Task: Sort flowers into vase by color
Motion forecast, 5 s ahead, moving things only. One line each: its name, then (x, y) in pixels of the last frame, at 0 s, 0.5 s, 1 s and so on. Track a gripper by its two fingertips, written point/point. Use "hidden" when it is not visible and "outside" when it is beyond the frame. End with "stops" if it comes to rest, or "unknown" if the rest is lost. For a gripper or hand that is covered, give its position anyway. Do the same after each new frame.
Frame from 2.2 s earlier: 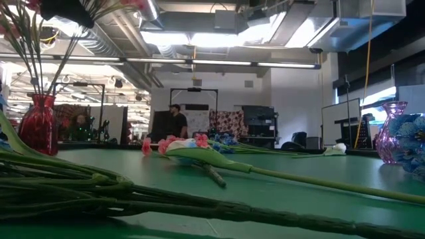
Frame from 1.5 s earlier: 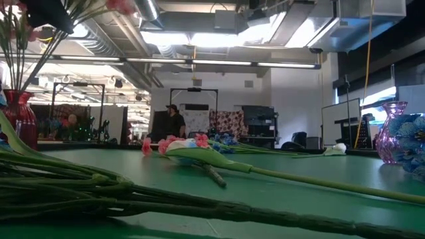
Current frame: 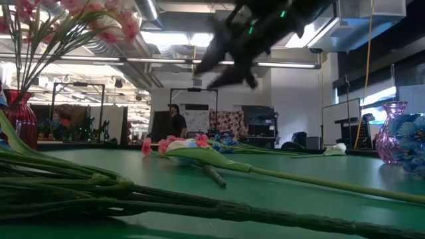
pink flower bunch: (183, 153) (182, 153) (172, 125) (156, 78) hidden hidden hidden hidden hidden hidden (23, 13)
white tulip: (262, 171) (262, 170) (267, 168) (275, 164) stops
right gripper: (194, 75)/(207, 88) (178, 129)/(198, 135) (164, 130)/(181, 133) (152, 96)/(160, 99) outside outside outside outside outside outside outside

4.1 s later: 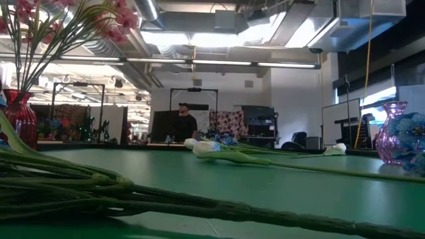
red glass vase: (16, 123) (16, 123) (16, 123) (16, 123) (16, 123) (16, 123) (8, 122) (3, 121) (5, 122) stops
pink flower bunch: (50, 50) (50, 50) (50, 50) (50, 50) (50, 50) (50, 50) (42, 44) (39, 41) (42, 43) (45, 45) (45, 45)
pink flower bunch: hidden hidden (23, 13) (21, 22) (23, 29) (23, 32) (23, 34) (23, 35) (30, 39) (37, 42) (38, 42)
left gripper: outside outside outside outside (40, 20)/(30, 19) (40, 24)/(30, 22) (37, 27)/(29, 25) (36, 28)/(26, 26) outside outside outside

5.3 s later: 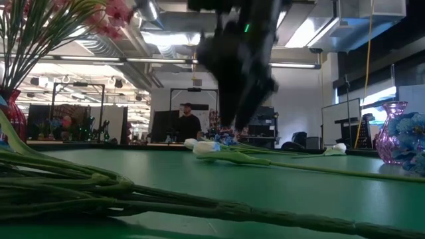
white tulip: (276, 163) (275, 163) (269, 97) (310, 34) (343, 31) (361, 36) (366, 56) (367, 65) stops
right gripper: (224, 129)/(237, 133) (216, 161)/(225, 159) (216, 85)/(220, 82) outside outside outside (350, 25)/(355, 29) (358, 17)/(369, 20) (329, 17)/(354, 18) (312, 71)/(331, 72) (312, 118)/(327, 117)

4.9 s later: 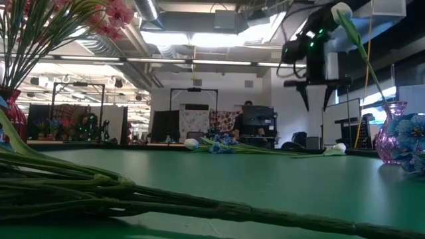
white tulip: (327, 152) (327, 152) (327, 152) (325, 135) (324, 46) hidden hidden hidden (378, 44) (382, 52) (396, 58)
right gripper: (309, 112)/(324, 112) (323, 141)/(339, 138) (322, 153)/(334, 156) (327, 135)/(331, 136) (320, 45)/(325, 46) outside outside outside (369, 7)/(373, 9) (371, 21)/(375, 24) (389, 28)/(393, 32)

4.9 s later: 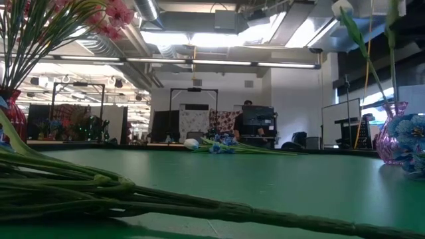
white tulip: (392, 56) (409, 66) (411, 68) stops
right gripper: (389, 28)/(393, 32) outside outside outside (239, 35)/(245, 45) (233, 73)/(241, 82) (227, 125)/(236, 132) (232, 132)/(239, 137) (237, 140)/(242, 142) outside outside

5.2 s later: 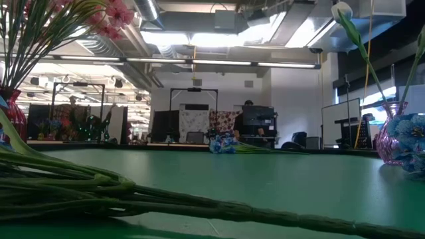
white tulip: hidden hidden hidden (384, 11) (372, 21) (365, 33) (363, 40) (362, 47) (362, 49) (365, 50) (367, 58)
right gripper: outside outside outside outside outside (353, 21)/(357, 24) (352, 30)/(357, 33) (352, 38)/(357, 42) (352, 41)/(357, 45) (360, 38)/(368, 44) (372, 39)/(384, 48)

